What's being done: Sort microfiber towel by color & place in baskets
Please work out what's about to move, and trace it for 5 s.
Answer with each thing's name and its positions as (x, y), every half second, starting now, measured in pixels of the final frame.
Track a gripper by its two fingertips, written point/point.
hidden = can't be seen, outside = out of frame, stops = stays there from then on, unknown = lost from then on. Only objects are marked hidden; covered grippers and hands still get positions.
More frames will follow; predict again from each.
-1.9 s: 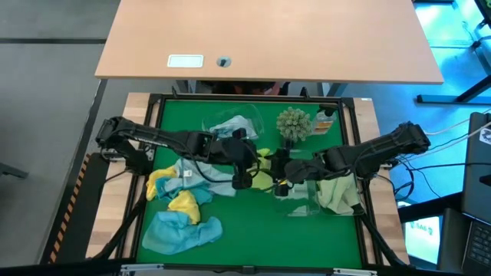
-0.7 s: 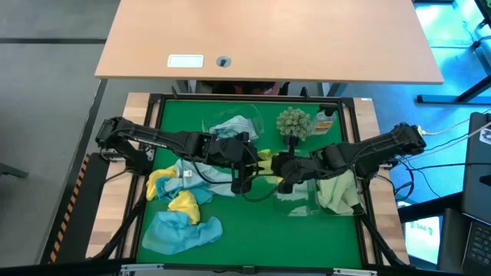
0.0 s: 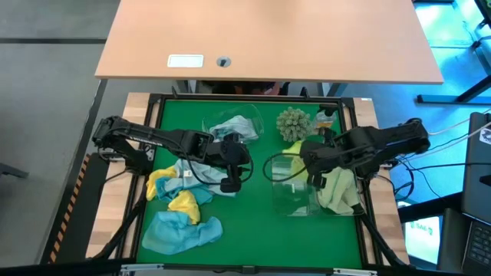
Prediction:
lime green towel: (298, 161) (316, 166) (325, 174) (327, 177) (329, 180) stops
robot's left gripper: (249, 163)/(249, 170) (248, 167)/(248, 174) (249, 167)/(249, 174) (249, 167)/(249, 174) (249, 167)/(249, 174) (248, 167)/(248, 174) (221, 160)/(221, 167) (201, 167)/(201, 174) (197, 178)/(197, 184) (194, 182)/(194, 189) (193, 173)/(194, 179)
robot's right gripper: (308, 159)/(308, 158) (324, 165)/(324, 165) (337, 171)/(337, 171) (326, 186)/(327, 186) (323, 193)/(323, 193) (321, 195)/(324, 192) (322, 199)/(327, 193) (326, 196)/(331, 190) stops

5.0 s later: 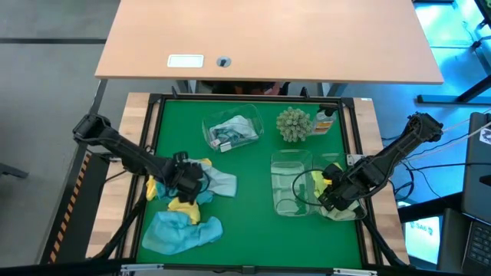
pale grey-blue towel: (206, 179) (209, 179) (214, 177) (229, 161) (242, 115) (242, 101) (236, 111) (232, 120) (233, 127) stops
yellow towel: (172, 177) (172, 177) (173, 176) (181, 172) stops
robot's left gripper: (193, 173)/(194, 179) (197, 176)/(197, 176) (215, 165)/(215, 165) (232, 126)/(232, 126) (239, 87)/(239, 87) (230, 61)/(230, 61) (226, 69)/(226, 69) (236, 108)/(236, 108) (230, 125)/(230, 125) (224, 132)/(224, 132) (227, 128)/(228, 129)

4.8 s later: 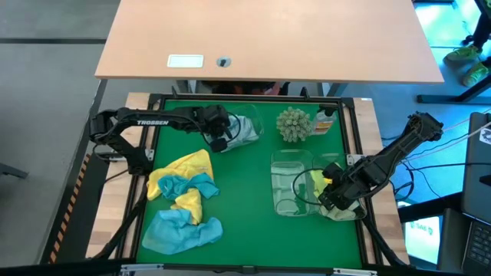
teal towel: (188, 186) (188, 186) (188, 186) (188, 186) (188, 186) (188, 186) (195, 184) (219, 173) (234, 142) (236, 103) (234, 115)
robot's left gripper: (224, 130)/(224, 131) (230, 118)/(232, 124) (221, 141)/(223, 149) (208, 166)/(209, 175) (201, 172)/(202, 180) (201, 176)/(202, 182) (214, 178)/(214, 179) (233, 165)/(233, 165) (244, 125)/(244, 125) (240, 78)/(240, 78) (234, 92)/(234, 92)
robot's right gripper: (324, 194)/(329, 188) (323, 195)/(328, 189) (324, 197)/(330, 191) (321, 196)/(325, 190) (315, 190)/(319, 182) (307, 184)/(310, 176) (298, 181)/(302, 173) (289, 174)/(293, 166) (283, 176)/(287, 168) stops

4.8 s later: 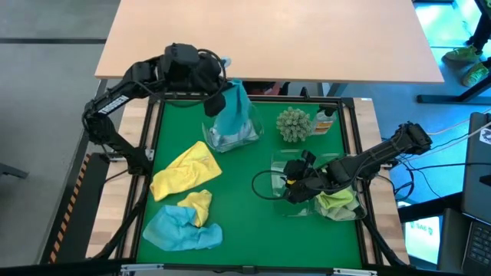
teal towel: (233, 109) (234, 123) (233, 130) stops
yellow towel: (186, 172) (186, 172) (186, 172) (186, 172) (186, 172) (186, 172) (186, 172) (186, 172) (186, 172) (193, 174) (201, 177)
robot's left gripper: (234, 84)/(234, 84) (234, 105)/(234, 105) (229, 124)/(229, 124) (221, 134)/(221, 134) (226, 126)/(228, 129) (223, 114)/(226, 122) (216, 144)/(219, 152) (212, 163)/(215, 171) (205, 166)/(208, 174) (207, 169)/(209, 174) (222, 172)/(222, 172)

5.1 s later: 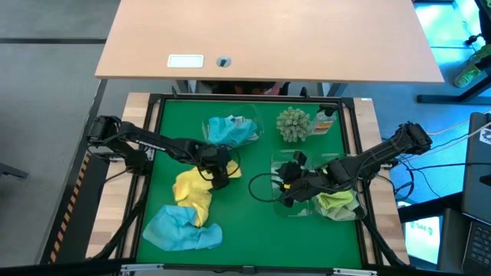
yellow towel: (203, 177) (224, 174) (245, 171) (246, 173) (254, 173) (273, 171) (292, 169) (296, 176) (288, 186) stops
robot's left gripper: (226, 172)/(226, 172) (248, 165)/(248, 166) (255, 164)/(255, 164) (256, 165)/(256, 166) (257, 163)/(257, 166) (257, 161)/(257, 170) (257, 161)/(257, 170) (257, 161)/(257, 170) (257, 161)/(257, 170) (247, 171)/(246, 180) (228, 188)/(227, 197)
robot's right gripper: (273, 180)/(276, 171) (263, 173)/(267, 164) (258, 165)/(261, 156) (256, 173)/(258, 166) (260, 172)/(260, 171) (280, 164)/(280, 163) (308, 157)/(308, 156) (298, 172)/(298, 171) (281, 184)/(281, 183) (283, 184)/(284, 183) (284, 187)/(284, 183)

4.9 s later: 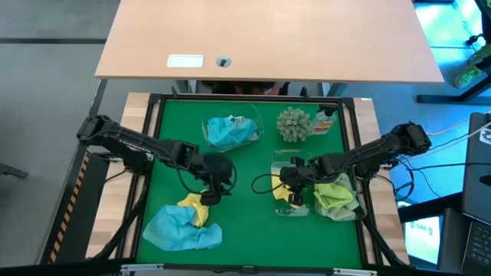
crumpled yellow towel: (196, 206) (196, 207) (196, 207) (201, 206) (212, 205) (224, 203) (240, 195) (248, 191) (247, 191) (247, 192) (261, 191)
sky blue towel: (180, 231) (180, 231) (180, 231) (182, 229) (189, 225) (197, 222) (209, 218) (216, 216) stops
robot's left gripper: (232, 186)/(231, 195) (209, 191)/(209, 200) (203, 194)/(204, 203) (194, 195)/(195, 203) (202, 204)/(203, 206) (221, 198)/(221, 198) (240, 191)/(240, 191) (249, 186)/(249, 186) (250, 187)/(250, 187) (250, 186)/(250, 187) (251, 183)/(251, 188)
robot's right gripper: (284, 186)/(284, 184) (284, 194)/(285, 183) (287, 196)/(288, 185) (289, 194)/(289, 183) (283, 195)/(283, 184) (271, 193)/(271, 182) (263, 187)/(263, 175) (253, 190)/(252, 178) (249, 195)/(248, 183) (248, 191)/(248, 189) (261, 187)/(260, 186)

